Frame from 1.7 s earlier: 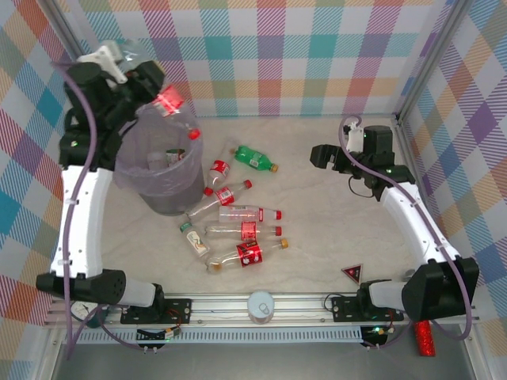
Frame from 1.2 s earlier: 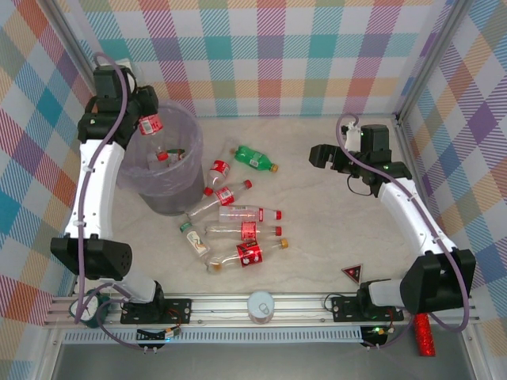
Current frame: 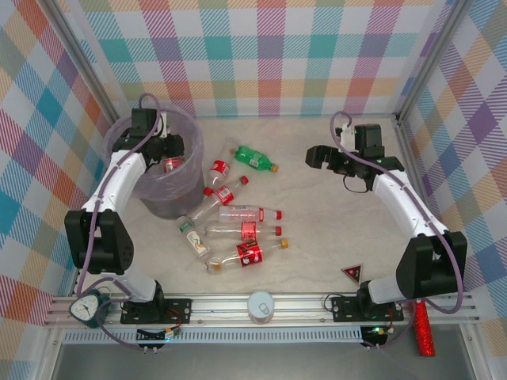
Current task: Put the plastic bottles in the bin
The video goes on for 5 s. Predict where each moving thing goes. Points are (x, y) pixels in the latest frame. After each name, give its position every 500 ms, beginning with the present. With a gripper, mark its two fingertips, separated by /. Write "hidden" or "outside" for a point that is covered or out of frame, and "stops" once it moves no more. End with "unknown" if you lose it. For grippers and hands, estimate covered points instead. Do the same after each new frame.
clear red-label bottle: (169, 153) (164, 160) (162, 163) hidden hidden hidden hidden hidden (162, 163) stops
green soda bottle: (254, 159) (254, 159) (254, 159) (254, 159) (254, 159) (255, 159) (261, 151) (271, 140) (275, 132) (273, 130) (271, 131)
robot's left gripper: (167, 144)/(177, 141) (159, 141)/(182, 134) (142, 135)/(171, 125) (163, 152)/(191, 142) (188, 165)/(214, 155) (188, 164)/(215, 153) (177, 142)/(206, 132) (232, 129)/(256, 117) (260, 132)/(280, 118) (267, 132)/(281, 121) (271, 134)/(284, 124)
robot's right gripper: (312, 155)/(335, 159) (310, 155)/(333, 159) (287, 158)/(308, 155) (263, 163)/(282, 154) (255, 169)/(274, 160) (259, 168)/(271, 162) (266, 165)/(276, 160) (279, 150)/(289, 149) (273, 148)/(282, 146) (271, 146)/(280, 144) (268, 148)/(277, 146)

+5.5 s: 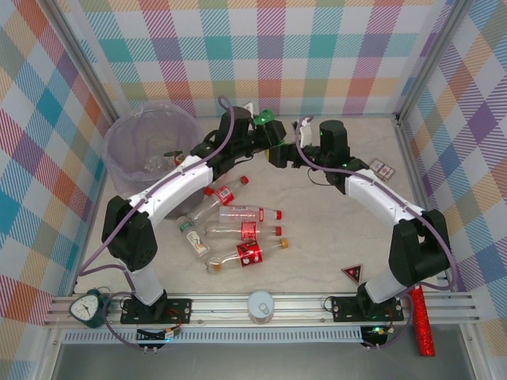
green soda bottle: (271, 131) (225, 113) (179, 95) (144, 107) (165, 143) (171, 152) (174, 157) stops
robot's left gripper: (271, 133)/(282, 124) (265, 122)/(277, 114) (177, 92)/(188, 81) (139, 113)/(153, 103) (161, 146)/(175, 139) (166, 154)/(180, 147) (161, 153)/(184, 141) (147, 130)/(173, 119) (162, 117)/(193, 115) (239, 133)/(266, 141) (235, 143)/(260, 148)
robot's right gripper: (267, 150)/(282, 145) (284, 160)/(306, 149) (292, 158)/(317, 146) (290, 160)/(314, 148) (289, 161)/(312, 150) (288, 162)/(311, 152) (287, 162)/(311, 151) (287, 161)/(311, 151) (289, 157)/(313, 149) (315, 146)/(342, 148) (337, 146)/(363, 153)

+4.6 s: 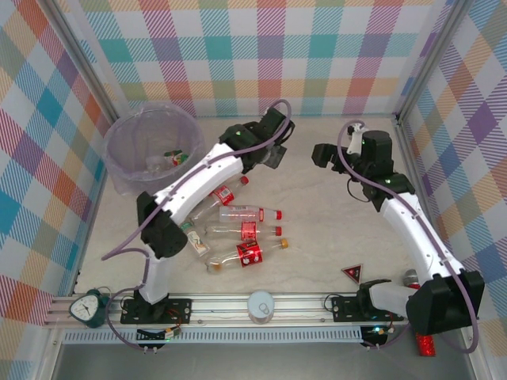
clear red-label bottle: hidden (220, 165) (220, 165) (226, 165) (235, 164) (246, 153) (259, 135) (200, 86) (170, 123) (171, 135) (164, 149)
clear red-label bottle: (217, 200) (217, 200) (217, 200) (220, 202) (225, 205) stops
yellow-capped cola bottle: (246, 254) (246, 254) (246, 254) (246, 255) (247, 260) (248, 264) (249, 268) (249, 266) stops
robot's left gripper: (246, 137)/(272, 145) (229, 143)/(254, 147) (223, 152)/(248, 153) (219, 156)/(242, 155) (228, 156)/(243, 156) (241, 140)/(255, 140) (257, 116)/(272, 117) (173, 67)/(189, 61) (157, 111)/(171, 105) (158, 128)/(171, 122) (146, 126)/(173, 114)
robot's right gripper: (321, 147)/(348, 151) (337, 147)/(362, 154) (336, 147)/(361, 155) (334, 148)/(359, 154) (333, 148)/(358, 155) (333, 148)/(357, 155) (331, 147)/(355, 155) (330, 146)/(352, 153) (327, 148)/(349, 155) stops

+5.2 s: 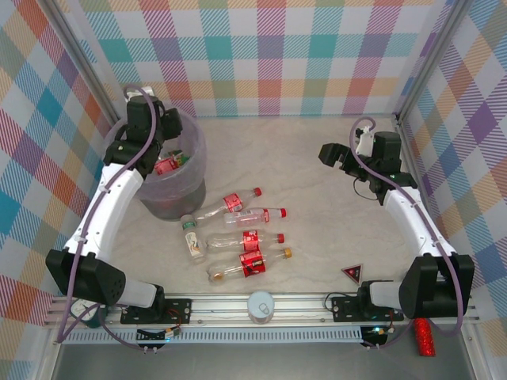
yellow-capped cola bottle: (248, 264) (248, 264) (248, 264) (248, 264) (248, 264) (248, 264) (248, 266) (249, 268) (250, 271) (251, 274) (251, 275)
robot's left gripper: (145, 120)/(167, 110) (164, 126)/(187, 122) (233, 147)/(255, 154) (257, 173)/(276, 183) (257, 179)/(275, 189) (237, 179)/(257, 187) (239, 186)/(259, 194) (246, 187)/(258, 192) (260, 163)/(273, 169) (241, 185)/(260, 195) (240, 188)/(253, 194)
robot's right gripper: (325, 149)/(346, 156) (327, 150)/(350, 156) (329, 184)/(353, 189) (329, 192)/(350, 199) (320, 202)/(335, 210) stops

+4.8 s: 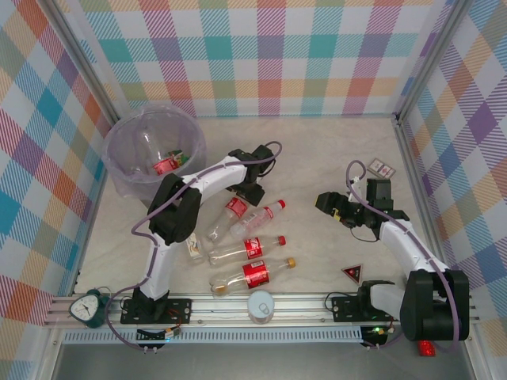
clear red-label bottle: (231, 214) (229, 212) (228, 209) (234, 202) (242, 192) (239, 157) (176, 117) (168, 136) (162, 151) (167, 150) (171, 148)
robot's left gripper: (237, 189)/(254, 196) (245, 184)/(253, 188) (245, 181)/(257, 186) (247, 185)/(254, 187) (260, 160)/(267, 163) (252, 106)/(261, 108) (151, 66)/(160, 61) (129, 81)/(136, 75) (141, 115)/(149, 111) (151, 124)/(161, 121) (137, 107)/(170, 102)
robot's right gripper: (318, 202)/(333, 210) (318, 203)/(333, 211) (318, 203)/(334, 211) (318, 203)/(334, 211) (318, 201)/(334, 209) (318, 195)/(333, 205) (317, 196)/(332, 206) (317, 196)/(332, 206) (316, 196)/(331, 206) (315, 199)/(330, 208) (316, 188)/(332, 196)

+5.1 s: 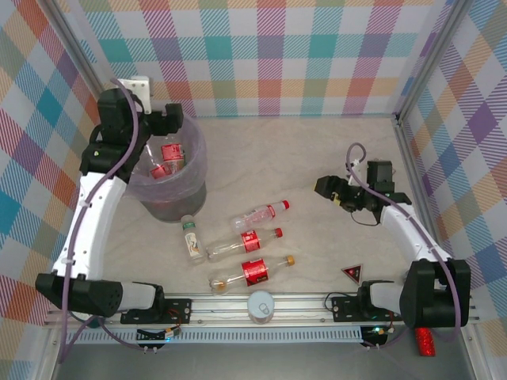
pink-label bottle: (259, 215) (259, 215) (259, 215) (259, 215) (258, 215) (260, 207) (267, 167) (274, 127) (210, 104) (158, 109) (165, 141)
robot's left gripper: (140, 105)/(173, 100) (251, 137)/(277, 150) (269, 191)/(292, 205) (267, 198)/(286, 209) (267, 201)/(281, 210) (271, 198)/(279, 204) (281, 172)/(288, 177) (289, 115)/(298, 118) (218, 49)/(226, 46) (131, 77)/(139, 73) (161, 114)/(169, 112)
robot's right gripper: (316, 186)/(333, 194) (329, 190)/(344, 201) (329, 201)/(342, 212) (329, 203)/(341, 213) (330, 198)/(341, 209) (333, 197)/(344, 208) (334, 194)/(345, 206) (334, 194)/(345, 207) (336, 187)/(347, 199) stops

